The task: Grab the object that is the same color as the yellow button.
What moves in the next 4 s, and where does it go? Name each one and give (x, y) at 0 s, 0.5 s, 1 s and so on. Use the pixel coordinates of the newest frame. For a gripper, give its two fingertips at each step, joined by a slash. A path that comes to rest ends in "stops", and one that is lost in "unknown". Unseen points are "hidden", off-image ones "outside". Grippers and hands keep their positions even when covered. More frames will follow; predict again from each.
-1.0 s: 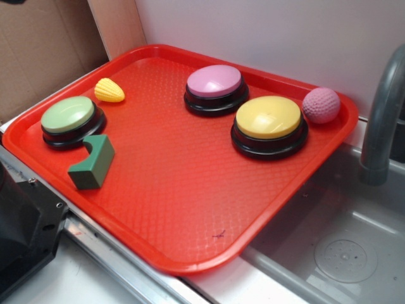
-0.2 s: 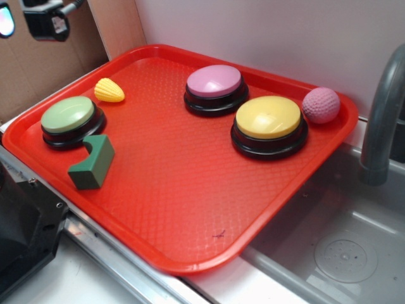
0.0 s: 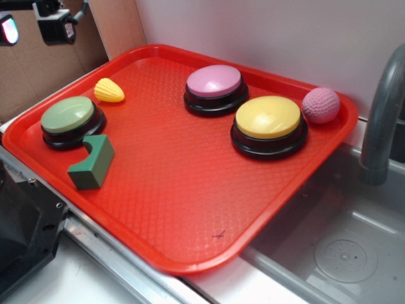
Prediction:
yellow toy shell: (109, 91) (109, 91) (109, 91) (109, 91) (109, 91) (108, 91) (107, 76) (87, 38) (65, 5)
robot's right gripper: (14, 46)/(61, 46) (35, 63)/(77, 48) (51, 86)/(90, 67) (51, 86)/(90, 67) (81, 97)/(119, 79) (101, 108)/(139, 92) (107, 99)/(137, 87) (93, 52)/(127, 41) (75, 5)/outside

